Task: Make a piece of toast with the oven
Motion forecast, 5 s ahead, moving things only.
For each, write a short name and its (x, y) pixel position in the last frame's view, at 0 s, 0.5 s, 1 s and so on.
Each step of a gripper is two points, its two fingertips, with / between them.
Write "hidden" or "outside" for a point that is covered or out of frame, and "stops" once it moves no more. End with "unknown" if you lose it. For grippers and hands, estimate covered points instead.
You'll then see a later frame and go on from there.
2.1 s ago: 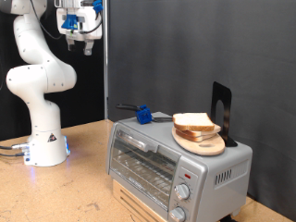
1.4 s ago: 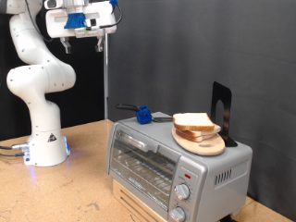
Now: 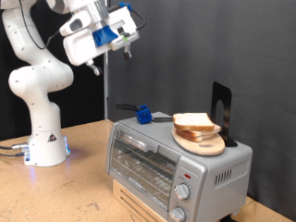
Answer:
glass toaster oven door: (142, 165) (142, 165) (142, 165) (142, 165) (142, 165) (141, 165) (141, 165) (136, 169) (129, 173) (124, 180) (119, 188)
gripper: (104, 73)/(125, 62) (106, 75)/(126, 64) (101, 93)/(121, 83) (102, 115)/(123, 106) (104, 131)/(125, 122) (104, 141)/(125, 133) (104, 141)/(125, 133) (93, 144)/(114, 136) (76, 151)/(100, 145) (60, 158)/(84, 154) (49, 171)/(74, 169)

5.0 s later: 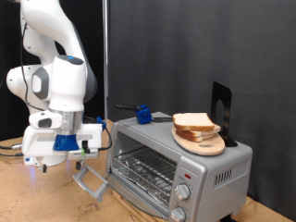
glass toaster oven door: (119, 188) (114, 198) (110, 208) stops
gripper: (49, 171)/(74, 169) (40, 188)/(66, 188) (37, 210)/(63, 210) (31, 213)/(58, 211) (31, 198)/(59, 193) (39, 178)/(64, 165) (53, 145)/(76, 129) (62, 124)/(85, 108) (95, 101)/(109, 83) (107, 89)/(115, 74) (129, 73)/(128, 63)

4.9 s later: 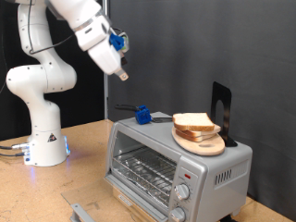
gripper: (126, 76)/(125, 65) (136, 57)/(131, 52) (129, 56)/(126, 50) (131, 60)/(128, 54) (137, 72)/(134, 67) (136, 86)/(133, 79) (137, 92)/(132, 86) (137, 102)/(134, 96) (139, 110)/(136, 103) (143, 115)/(139, 108) (145, 115)/(140, 109)

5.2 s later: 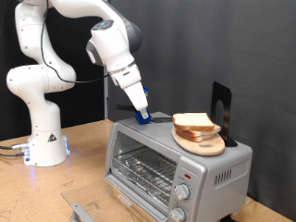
spatula with blue grip block: (145, 115) (145, 115) (145, 115) (145, 113) (146, 109) (148, 97) (151, 88) (129, 86) (104, 96) (97, 101) (105, 108)
gripper: (145, 116)/(140, 109) (144, 118)/(140, 111) (145, 119)/(141, 112) (145, 117)/(143, 114) (146, 114)/(145, 109) (146, 101)/(145, 96) (149, 92)/(149, 88) (123, 91)/(125, 87) (94, 102)/(99, 97) (89, 105)/(94, 100) (96, 112)/(102, 107)

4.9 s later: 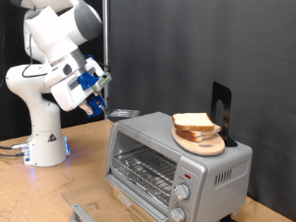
spatula with blue grip block: (102, 107) (114, 114) (124, 116) (130, 116) (135, 116) (138, 116) (140, 114) (140, 112) (141, 112) (144, 112) (147, 114)
slice of white bread: (193, 122) (193, 122) (193, 122) (193, 122) (193, 122) (193, 122) (195, 121) (195, 120) (195, 121) (200, 122) (201, 123)
gripper: (94, 111)/(99, 106) (106, 118)/(111, 113) (118, 120)/(122, 115) (124, 121)/(128, 116) (129, 122)/(133, 117) (133, 121)/(136, 116) (134, 119)/(138, 114) (134, 116)/(138, 112) (135, 117)/(139, 112) (139, 115)/(143, 111) (140, 120)/(143, 115)

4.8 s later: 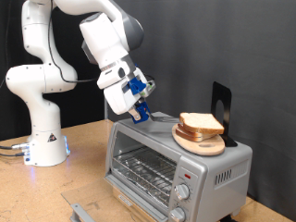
spatula with blue grip block: (146, 113) (148, 115) (154, 113) (155, 116) (159, 116) (164, 115) (169, 118) (174, 119) (171, 117) (164, 113) (156, 109)
slice of white bread: (201, 123) (201, 123) (206, 123) (206, 123) (206, 123) (207, 124) (208, 125) (212, 126) (209, 122) (200, 115) (191, 109)
gripper: (141, 117)/(144, 113) (142, 121)/(145, 116) (151, 117)/(154, 113) (151, 121)/(153, 117) (156, 120)/(158, 116) (164, 119)/(165, 116) (168, 122)/(169, 119) (172, 124)/(174, 121) (174, 123)/(175, 121) (165, 120)/(166, 117) (152, 112)/(153, 108)

